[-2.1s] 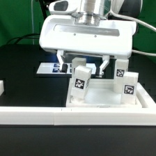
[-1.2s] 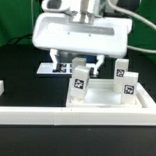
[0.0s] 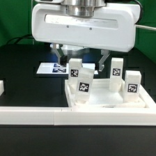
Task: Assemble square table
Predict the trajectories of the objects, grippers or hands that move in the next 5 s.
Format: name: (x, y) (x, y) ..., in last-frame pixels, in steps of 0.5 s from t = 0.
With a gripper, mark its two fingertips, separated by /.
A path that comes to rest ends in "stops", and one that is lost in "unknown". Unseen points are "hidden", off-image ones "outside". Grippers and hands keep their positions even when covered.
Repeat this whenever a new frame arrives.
white table leg: (84, 86) (84, 86) (82, 86) (79, 86) (78, 86) (81, 86) (82, 87) (82, 87) (83, 87) (82, 87) (81, 86)
white square tabletop: (103, 94) (103, 94) (103, 94) (103, 95) (103, 95) (103, 96) (103, 96) (103, 96) (105, 96) (107, 95) (107, 95)
gripper: (66, 65)/(95, 70) (70, 73)/(99, 78) (78, 74)/(90, 77) (79, 74)/(89, 78) (80, 75)/(82, 78) (81, 74)/(81, 80) (77, 73)/(91, 81) (73, 78)/(102, 84) (80, 79)/(94, 83) (83, 80)/(91, 84) (89, 79)/(86, 84)

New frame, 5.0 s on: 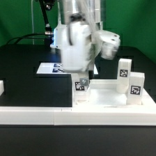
white table leg: (81, 86) (85, 86) (85, 86) (85, 86) (84, 88) (82, 88) (83, 88) stops
gripper: (89, 79)/(86, 84) (88, 79)/(88, 87) (80, 80)/(93, 87) (81, 80)/(107, 86) (91, 82)/(97, 84) (95, 83)/(95, 83) (85, 81)/(96, 83) (71, 79)/(101, 82) (68, 78)/(96, 81) (77, 79)/(88, 81) (78, 78)/(83, 82)

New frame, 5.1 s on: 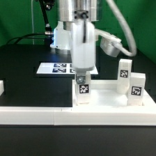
gripper: (79, 78)/(82, 82) (82, 77)/(77, 82) (84, 77)/(92, 85) (71, 82)/(95, 87) (77, 84)/(88, 86) (79, 83)/(83, 87) (84, 82)/(79, 87) (81, 84)/(89, 91) (72, 86)/(96, 90) (76, 87)/(89, 90) (80, 87)/(85, 90)

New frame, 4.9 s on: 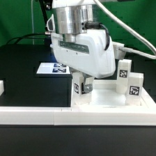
gripper: (80, 87)/(86, 90) (83, 86)/(79, 91) (85, 86)/(81, 90) (85, 80)/(92, 88) (74, 83)/(97, 87) (77, 85)/(92, 87) (81, 84)/(89, 88) (88, 86)/(86, 91) (87, 85)/(81, 91) (89, 84)/(77, 93) (100, 59)/(89, 68)

